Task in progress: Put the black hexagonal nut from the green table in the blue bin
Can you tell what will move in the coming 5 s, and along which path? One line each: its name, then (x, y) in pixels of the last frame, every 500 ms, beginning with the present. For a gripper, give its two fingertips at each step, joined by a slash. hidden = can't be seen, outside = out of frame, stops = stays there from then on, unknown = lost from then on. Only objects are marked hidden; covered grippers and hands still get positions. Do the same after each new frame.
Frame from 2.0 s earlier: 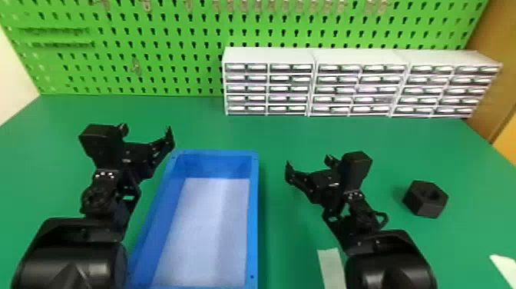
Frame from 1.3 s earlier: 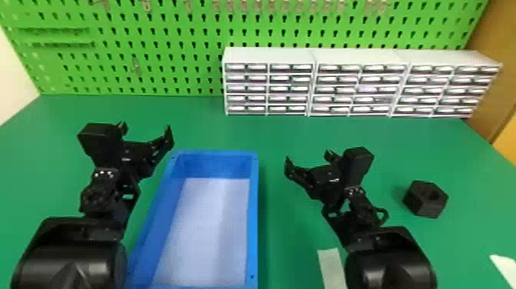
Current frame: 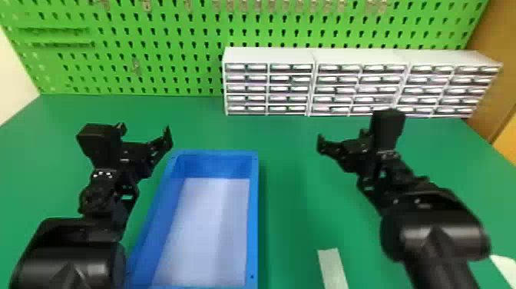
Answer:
black hexagonal nut: hidden (426, 199) (426, 199) (426, 199) (426, 199) (426, 199) (427, 199) (428, 197) (430, 196) (427, 170) (425, 143)
robot's right gripper: (322, 134)/(360, 130) (360, 122)/(402, 119) (397, 131)/(441, 127) (409, 156)/(451, 152) (421, 171)/(464, 168) (426, 185)/(468, 182) (428, 190)/(469, 190) (428, 195)/(457, 196) (435, 196)/(447, 196) (439, 179)/(446, 179) (438, 143)/(445, 142)

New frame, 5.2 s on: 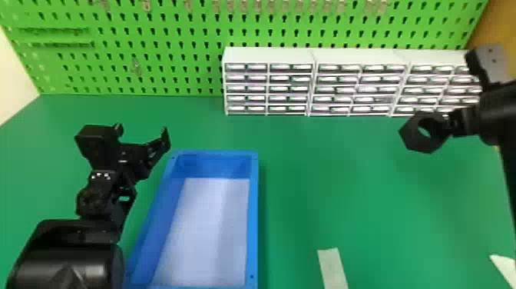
black hexagonal nut: (424, 132) (369, 114) (314, 95) (274, 110) (234, 125) (209, 149) (201, 174) (201, 190) (197, 197) stops
robot's right gripper: (432, 129)/(440, 128) (383, 105)/(390, 103) (319, 91)/(325, 89) (275, 93)/(281, 89) (238, 116)/(243, 112) (215, 141)/(220, 136) (204, 169)/(209, 164) (203, 178)/(208, 172) (201, 182)/(218, 162) (203, 184)/(228, 154) (211, 164)/(237, 138)

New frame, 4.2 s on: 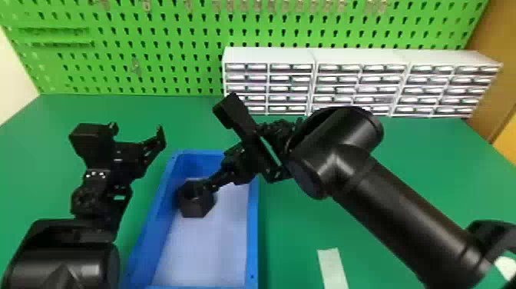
robot's left gripper: (117, 123)/(160, 126) (117, 123)/(160, 126) (116, 123)/(159, 126) (117, 122)/(160, 125) (115, 120)/(159, 123) (116, 119)/(159, 122) (119, 118)/(162, 121) (125, 117)/(168, 121) (128, 116)/(171, 120) stops
robot's right gripper: (202, 183)/(224, 157) (203, 181)/(229, 152) (224, 142)/(252, 119) (262, 96)/(294, 83) (310, 82)/(346, 76) (332, 90)/(373, 89) (338, 107)/(381, 106) (337, 126)/(378, 126) (336, 127)/(377, 128) stops

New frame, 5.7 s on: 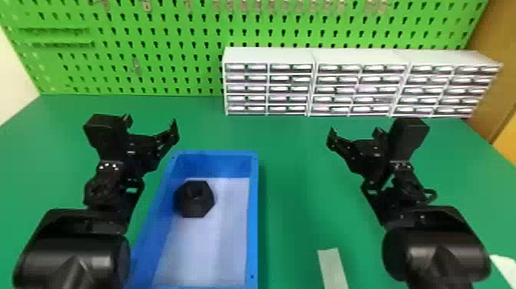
robot's right gripper: (334, 128)/(374, 128) (336, 127)/(377, 128) (340, 127)/(382, 127) (343, 128)/(384, 128) (342, 129)/(384, 129) (342, 128)/(384, 128) (341, 129)/(383, 129) (339, 128)/(381, 128) (340, 128)/(382, 128) (338, 130)/(380, 130) (344, 134)/(386, 134)

